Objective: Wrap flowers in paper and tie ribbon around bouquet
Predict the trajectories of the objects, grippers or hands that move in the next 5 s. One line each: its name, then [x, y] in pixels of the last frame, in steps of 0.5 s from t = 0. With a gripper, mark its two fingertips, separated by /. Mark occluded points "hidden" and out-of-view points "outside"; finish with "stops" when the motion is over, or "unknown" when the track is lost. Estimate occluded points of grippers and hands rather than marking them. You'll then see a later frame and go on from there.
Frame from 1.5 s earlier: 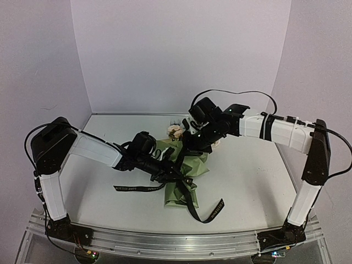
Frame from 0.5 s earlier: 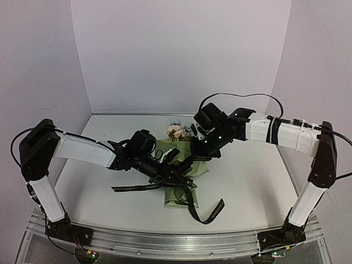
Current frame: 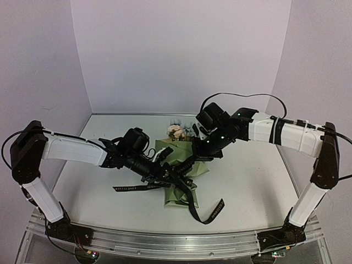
left gripper: [179, 181]/[171, 186] [173, 179]/[166, 186] [167, 177]/[161, 185] [164, 176]/[159, 186] [165, 176]/[160, 190] [166, 178]/[161, 189] [168, 182]/[166, 187] [168, 184]/[166, 187] [167, 185]/[165, 187] [165, 185]/[163, 188] [162, 186]/[160, 189]
right gripper: [194, 157]/[196, 159] [183, 169]/[186, 172] [173, 180]/[176, 185] [166, 187]/[169, 192] [165, 186]/[168, 190] [165, 186]/[168, 190] [166, 187]/[168, 191] [172, 189]/[175, 194] [180, 192]/[184, 198] [184, 188]/[188, 195] [186, 182]/[190, 188]

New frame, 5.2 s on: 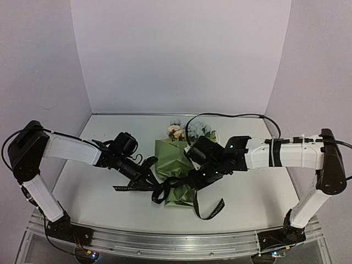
left gripper: [161, 186]/[159, 189] [168, 183]/[166, 186] [176, 180]/[172, 182] [182, 178]/[178, 180] [183, 182]/[178, 185] [183, 183]/[178, 185] [183, 181]/[179, 184] [182, 177]/[178, 180] [181, 177]/[177, 179] [181, 183]/[177, 184] [178, 185]/[176, 186]
right gripper: [187, 180]/[190, 185] [189, 182]/[192, 187] [191, 185]/[193, 189] [192, 187]/[194, 191] [189, 187]/[191, 191] [188, 187]/[190, 192] [187, 188]/[190, 193] [189, 190]/[191, 195] stops

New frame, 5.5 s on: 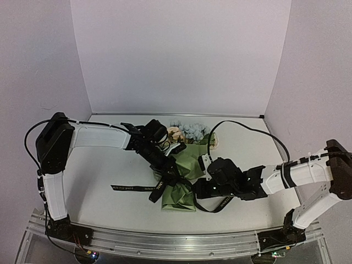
black lettered ribbon: [175, 190] [175, 190] [175, 190] [173, 188] [173, 186] [175, 182] stops
left gripper: [179, 180]/[177, 181] [180, 179]/[177, 181] [180, 179]/[177, 180] [180, 177]/[178, 178] [180, 174]/[177, 176] [179, 173]/[176, 175] [180, 171]/[177, 173] [177, 165]/[174, 167] [175, 161]/[172, 162] [174, 164]/[171, 166] [175, 168]/[173, 169]
right gripper: [192, 188]/[194, 191] [192, 190]/[194, 193] [191, 189]/[193, 193] [182, 184]/[184, 189] [179, 178]/[181, 182] [180, 172]/[183, 176] [180, 171]/[182, 174] [180, 170]/[182, 174] [179, 170]/[181, 173] [178, 169]/[180, 173] [181, 170]/[183, 173]

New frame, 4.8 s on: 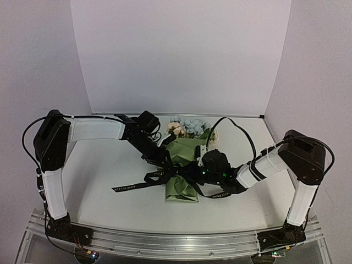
flower bouquet in green paper: [185, 156] [185, 156] [184, 156] [183, 153] [192, 150] [198, 150] stops
black lettered ribbon: [175, 179] [176, 180] [174, 179] [172, 176] [183, 173] [189, 173] [188, 175] [186, 177] stops
left gripper: [172, 168]/[169, 169] [179, 167]/[176, 169] [178, 163]/[175, 165] [175, 162]/[173, 164] [182, 162]/[179, 163] [187, 161]/[184, 162] [188, 162]/[185, 164] [189, 163]/[187, 165] [190, 163]/[187, 165] stops
right gripper: [178, 169]/[180, 173] [185, 170]/[187, 174] [181, 169]/[183, 173] [177, 165]/[179, 169] [192, 163]/[194, 167] [200, 163]/[202, 167] [196, 163]/[199, 167] [193, 163]/[195, 167] [191, 163]/[194, 167] stops

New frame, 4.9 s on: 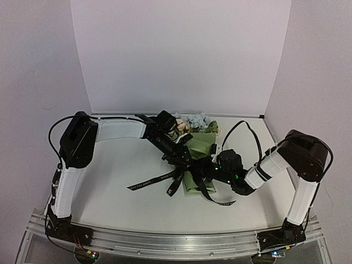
left gripper: [193, 163]/[188, 166] [191, 163]/[188, 164] [202, 155]/[199, 157] [206, 156]/[203, 157] [206, 152]/[203, 155] [202, 156]/[197, 159] [197, 157]/[192, 160] [190, 154]/[185, 157] [183, 151]/[179, 153] [182, 154]/[178, 156] [186, 157]/[182, 160]
right gripper: [190, 163]/[192, 168] [191, 163]/[193, 167] [196, 162]/[198, 166] [197, 160]/[199, 164] [195, 159]/[196, 163] [194, 159]/[196, 163] [193, 158]/[195, 162] [192, 157]/[193, 162] stops

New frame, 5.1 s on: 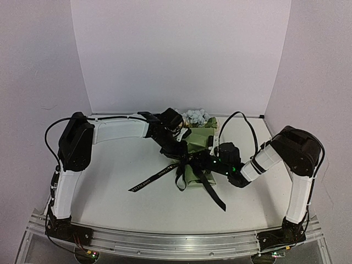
left gripper: [188, 157]/[183, 160] [190, 155]/[185, 157] [186, 157]/[183, 159] [184, 156]/[181, 159] [185, 150]/[183, 153] [186, 153]/[183, 155] [190, 154]/[187, 155] [190, 154]/[187, 156] [190, 154]/[187, 156] [189, 154]/[186, 155] [185, 153]/[182, 155]
right gripper: [190, 156]/[191, 161] [190, 156]/[191, 160] [188, 156]/[190, 160] [188, 156]/[190, 161] [194, 157]/[197, 163] [195, 165]/[200, 171] [183, 181]/[188, 186] [181, 178]/[185, 182] [179, 175]/[183, 177] stops

